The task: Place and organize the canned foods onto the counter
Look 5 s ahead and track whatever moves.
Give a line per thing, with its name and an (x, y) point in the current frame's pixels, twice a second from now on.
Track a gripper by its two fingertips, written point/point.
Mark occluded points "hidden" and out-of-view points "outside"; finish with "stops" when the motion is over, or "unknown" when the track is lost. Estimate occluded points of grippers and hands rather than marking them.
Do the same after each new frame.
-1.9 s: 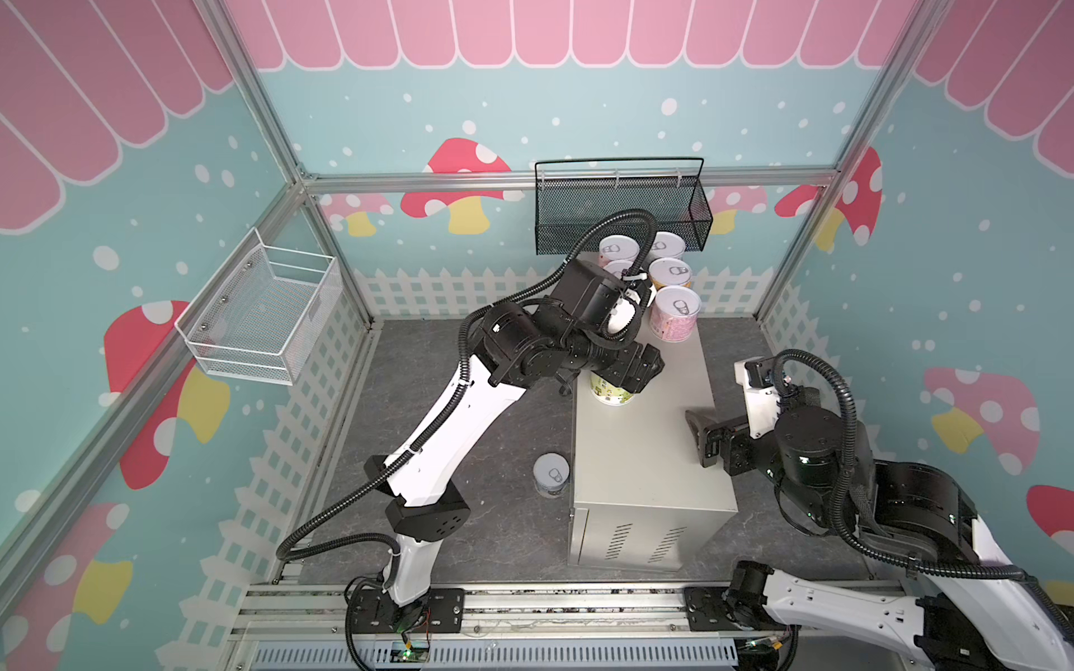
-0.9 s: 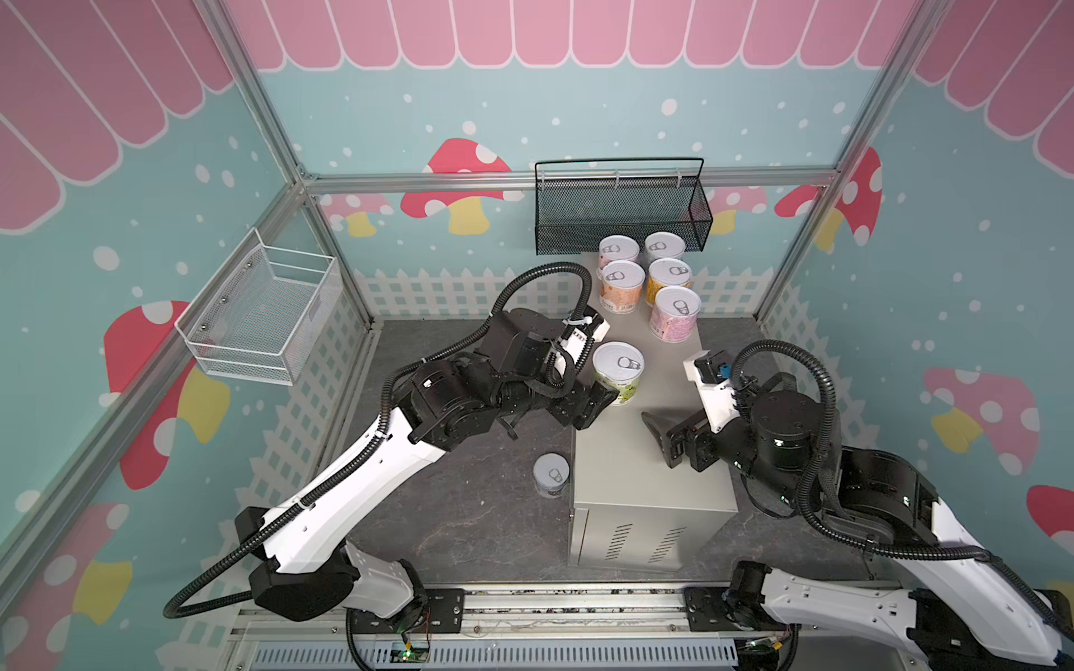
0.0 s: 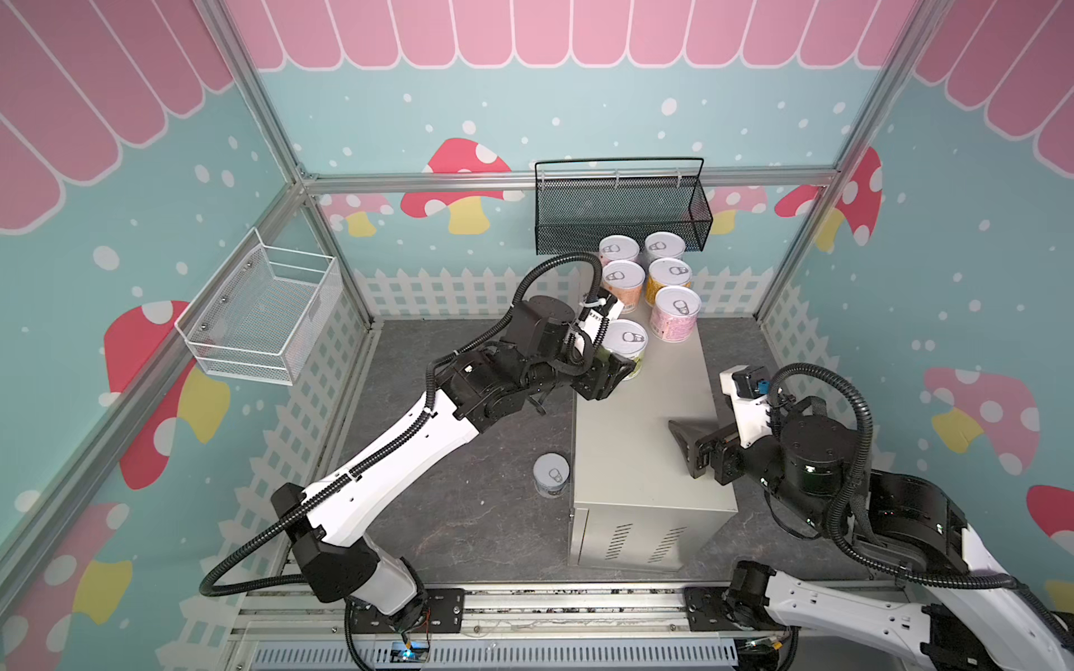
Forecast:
green-labeled can: (623, 347) (624, 336) (625, 325) (626, 319) stops
robot's left gripper: (603, 344)/(631, 365) (608, 328)/(636, 348) (606, 319)/(634, 339) (608, 315)/(636, 334) (609, 314)/(636, 333) (608, 313)/(636, 332) (605, 314)/(634, 334) (599, 315)/(634, 338) (598, 315)/(633, 338) (598, 314)/(633, 339) (550, 342)/(592, 368)

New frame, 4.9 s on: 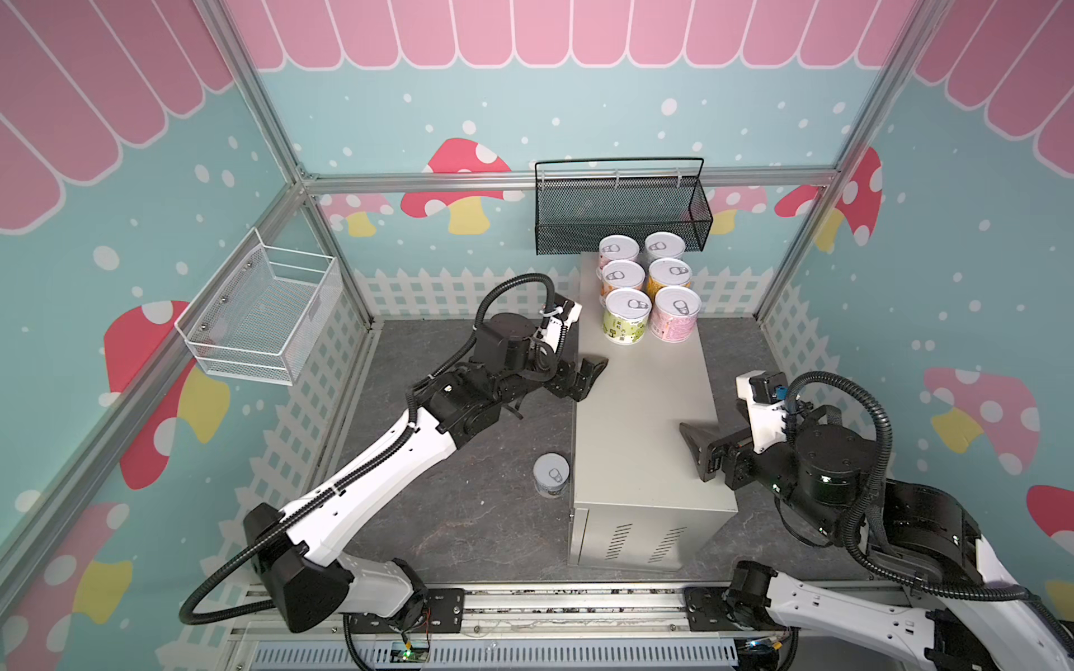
light blue and brown can: (550, 475) (550, 475) (550, 475) (550, 474) (548, 473) (546, 472) (545, 470) (537, 462) (516, 431) (512, 399) (541, 398)
robot's left gripper: (564, 335)/(605, 361) (506, 383)/(550, 404) (507, 428)/(549, 441) (517, 465)/(558, 476) (526, 477)/(567, 487) (520, 465)/(558, 473) (520, 463)/(556, 471) (515, 459)/(546, 467) (494, 424)/(527, 431) (486, 389)/(521, 403) (500, 374)/(533, 394)
robot's right gripper: (681, 425)/(734, 404) (666, 419)/(719, 396) (602, 400)/(648, 360) (588, 420)/(626, 374) (596, 421)/(635, 375) (595, 424)/(634, 379) (596, 422)/(636, 377) (601, 424)/(640, 378) (603, 421)/(644, 376) (643, 401)/(697, 371) (676, 407)/(736, 390)

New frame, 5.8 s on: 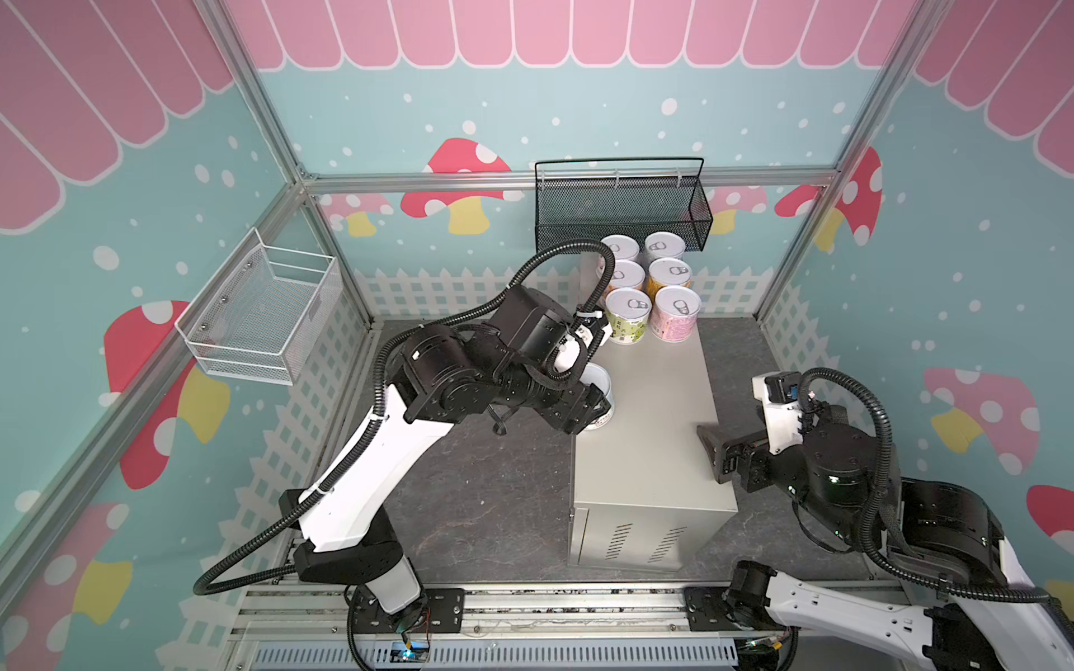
light blue and brown can: (587, 396) (606, 397) (635, 406) stops
robot's left gripper: (572, 379)/(604, 407) (593, 375)/(625, 403) (623, 387)/(654, 419) (626, 391)/(665, 432) (566, 335)/(614, 371) (567, 321)/(615, 346) (571, 305)/(621, 328) (564, 280)/(614, 295) stops
robot's right gripper: (698, 428)/(754, 410) (689, 424)/(745, 406) (677, 418)/(733, 401) (693, 414)/(752, 401) (675, 403)/(735, 387) (683, 403)/(743, 388) (684, 405)/(743, 390) (679, 408)/(738, 393) stops

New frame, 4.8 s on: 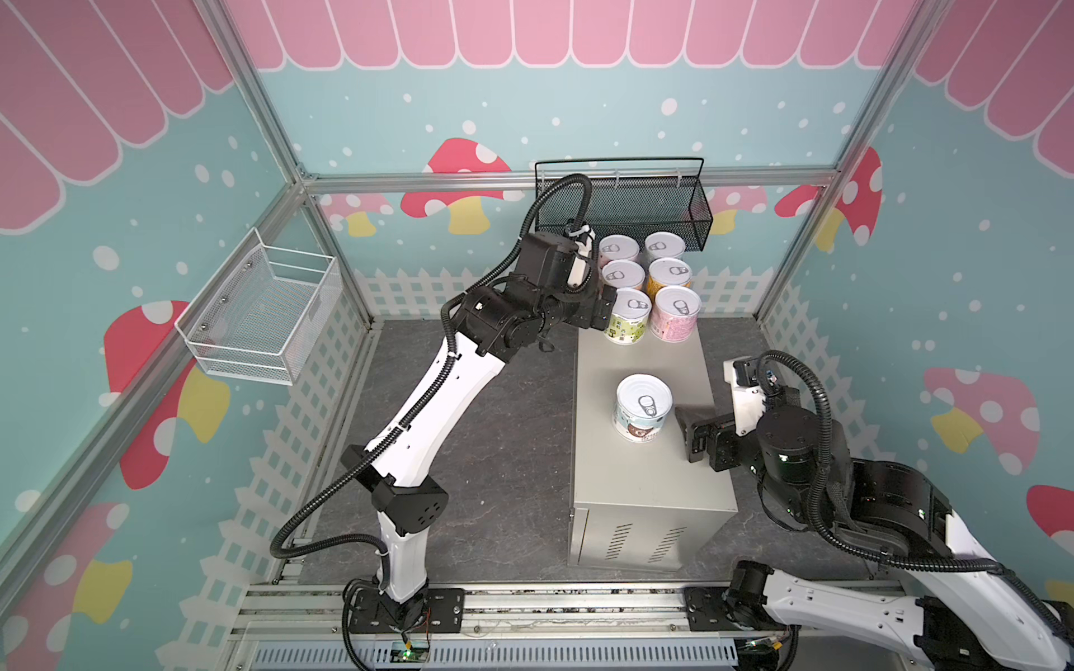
robot's left gripper: (563, 282)/(613, 296) (563, 281)/(612, 296) (561, 280)/(611, 295) (562, 280)/(611, 297) (524, 323)/(573, 344) (513, 342)/(561, 365) (520, 346)/(566, 370) stops
robot's right gripper: (677, 410)/(735, 394) (677, 409)/(735, 394) (676, 409)/(734, 394) (677, 411)/(734, 396) (677, 369)/(737, 355) (712, 285)/(774, 275) (729, 290)/(778, 285) (713, 300)/(755, 292) (705, 308)/(744, 299) stops

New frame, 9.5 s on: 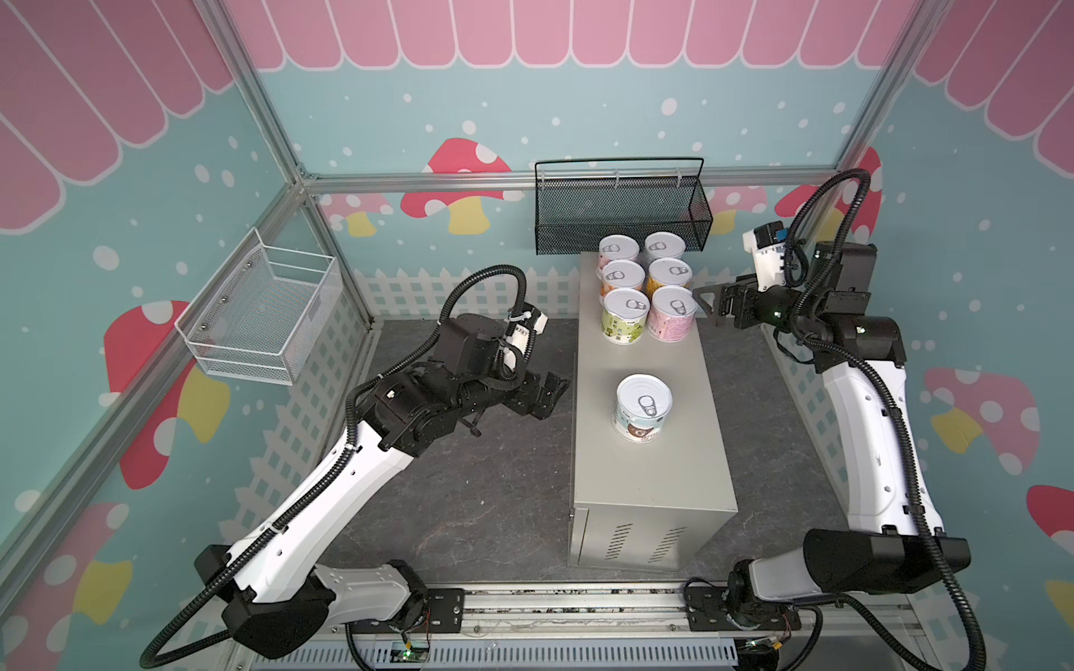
light blue and brown can: (643, 408) (643, 408) (643, 408) (643, 408) (643, 408) (643, 408) (643, 408) (643, 408) (648, 409) (644, 400) (628, 371)
robot's left gripper: (523, 357)/(568, 382) (523, 356)/(568, 382) (523, 356)/(568, 382) (523, 356)/(568, 382) (524, 356)/(568, 382) (524, 356)/(568, 382) (566, 404)/(597, 454) (593, 402)/(629, 457) (622, 398)/(655, 445) (625, 385)/(657, 423) (606, 358)/(639, 388)
robot's right gripper: (694, 293)/(735, 282) (695, 293)/(737, 281) (696, 293)/(739, 281) (697, 293)/(740, 281) (698, 293)/(740, 281) (703, 261)/(747, 245) (700, 307)/(741, 281) (700, 347)/(741, 315) (700, 366)/(741, 331) (696, 382)/(735, 347) (694, 383)/(732, 348)

